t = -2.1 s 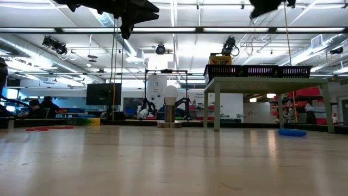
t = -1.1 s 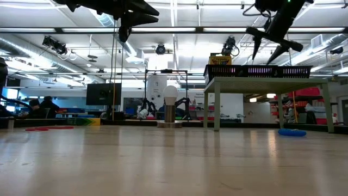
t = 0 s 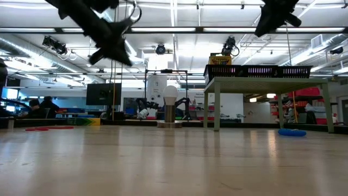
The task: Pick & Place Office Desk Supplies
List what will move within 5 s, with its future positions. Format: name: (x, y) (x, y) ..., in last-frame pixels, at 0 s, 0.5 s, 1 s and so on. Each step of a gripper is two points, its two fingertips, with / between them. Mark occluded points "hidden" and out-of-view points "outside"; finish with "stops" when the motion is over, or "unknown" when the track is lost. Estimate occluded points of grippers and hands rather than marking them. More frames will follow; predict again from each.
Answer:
yellow and green Crayola crayon box: (84, 121) (84, 121) (84, 121) (86, 120) (90, 120) (97, 122) (96, 122) (94, 122) (92, 122) (91, 123) (94, 123)
robot's left gripper: (133, 64)/(133, 63) (89, 109)/(94, 109) (92, 112)/(100, 115) (96, 120)/(100, 122) (106, 118)/(106, 118) (119, 116)/(119, 116) (100, 112)/(106, 112) (99, 115)/(107, 116) (96, 120)/(105, 115) (92, 114)/(97, 112) (77, 117)/(79, 118)
robot's right gripper: (254, 35)/(258, 37) (239, 21)/(240, 21) (237, 16)/(237, 16) (237, 16)/(237, 16) (237, 16)/(237, 16) (236, 15)/(236, 16) (236, 14)/(236, 15) (234, 12)/(235, 12) stops

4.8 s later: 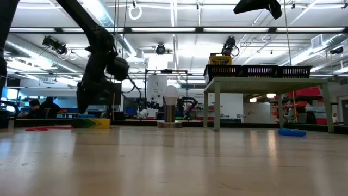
yellow and green Crayola crayon box: (91, 123) (100, 124) (105, 124) (105, 124) (105, 124) (103, 124) (116, 114) (156, 100) (183, 100) (183, 108) (184, 110)
robot's left gripper: (79, 112)/(81, 112) (82, 118)/(82, 118) (105, 104)/(105, 102) (115, 114)/(113, 109) (118, 119)/(113, 116) (111, 123)/(109, 122) (114, 107)/(114, 107) (152, 86)/(152, 86) (172, 86)/(172, 86) (174, 92)/(174, 92) (175, 88)/(175, 93)
robot's right gripper: (234, 12)/(234, 12) (234, 11)/(234, 11) (234, 9)/(234, 9) (233, 7)/(233, 7) (232, 6)/(233, 6) (232, 5)/(232, 6) (233, 3)/(234, 4) (248, 11)/(248, 11) (249, 33)/(249, 34) stops

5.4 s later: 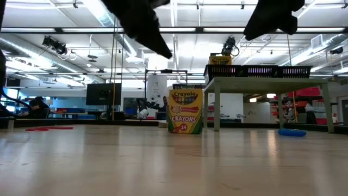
yellow and green Crayola crayon box: (185, 111) (185, 111) (185, 111) (185, 111) (186, 109) (206, 35) (215, 45) (222, 53) (222, 64) stops
robot's left gripper: (171, 59)/(172, 60) (150, 49)/(150, 49) (127, 46)/(127, 46) (127, 51)/(127, 50) (127, 54)/(127, 54) stops
robot's right gripper: (245, 36)/(247, 40) (223, 31)/(228, 40) (190, 52)/(200, 61) (183, 92)/(191, 93) (184, 94)/(187, 95) (206, 26)/(206, 28) (218, 33)/(218, 33) (221, 42)/(220, 42) (220, 46)/(219, 46) (221, 41)/(220, 41) (218, 25)/(218, 26)

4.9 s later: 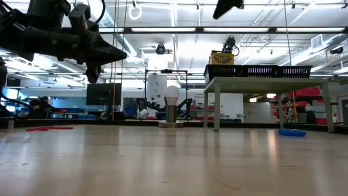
blue oblong plastic item: (292, 132) (292, 132) (292, 132) (289, 119) (285, 102) hidden hidden hidden hidden hidden hidden
robot's left gripper: (127, 56)/(127, 56) (127, 55)/(126, 55) (127, 59)/(127, 59) (128, 66)/(128, 66) (129, 68)/(129, 67) (129, 70)/(129, 69) (129, 69)/(129, 69) (130, 64)/(130, 63) (120, 80)/(120, 80) (59, 102)/(62, 102) (49, 124)/(56, 124)
robot's right gripper: (214, 18)/(214, 18) (267, 63)/(267, 63) (292, 113)/(300, 115) (294, 133)/(303, 136) (292, 121)/(293, 121) (277, 38)/(278, 38) (290, 62)/(291, 62) (289, 69)/(299, 66) (271, 38)/(272, 38) (247, 17)/(247, 17) (244, 15)/(244, 15)

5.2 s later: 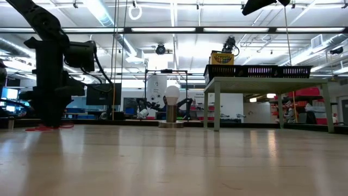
red looped cord: (49, 127) (80, 113) (110, 99) (152, 61) (187, 33) (197, 27) (199, 28) (209, 27) (227, 27) (253, 30) hidden
robot's left gripper: (48, 128)/(55, 128) (54, 128)/(54, 128) (116, 91)/(116, 91) (157, 50)/(157, 50) (187, 20)/(187, 20) (197, 11)/(197, 11) (197, 7)/(197, 7) (180, 21)/(181, 10) (169, 34)/(170, 31) (155, 49)/(155, 48) (149, 57)/(149, 56)
robot's right gripper: (243, 14)/(243, 14) (243, 14)/(243, 14) (245, 9)/(246, 9) (234, 17)/(234, 18) (200, 25)/(205, 39) (192, 15)/(197, 30) (191, 17)/(191, 19) (200, 22)/(200, 22) (228, 10)/(228, 11) (248, 12)/(248, 12) (251, 52)/(252, 52)

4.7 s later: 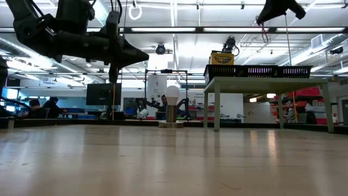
robot's left gripper: (149, 57)/(149, 57) (148, 58)/(148, 57) (127, 58)/(127, 58) (114, 57)/(114, 57) (102, 57)/(102, 56) (99, 62)/(99, 61) (100, 62)/(99, 62) (100, 62)/(99, 62) (100, 62)/(99, 62) (100, 62)/(99, 62) (99, 57)/(99, 56)
robot's right gripper: (256, 22)/(256, 22) (250, 67)/(251, 67) (248, 63)/(255, 64) (253, 37)/(253, 37) (263, 30)/(263, 30) (279, 22)/(279, 22) (270, 39)/(270, 39) (265, 55)/(265, 56) (264, 67)/(264, 67) stops

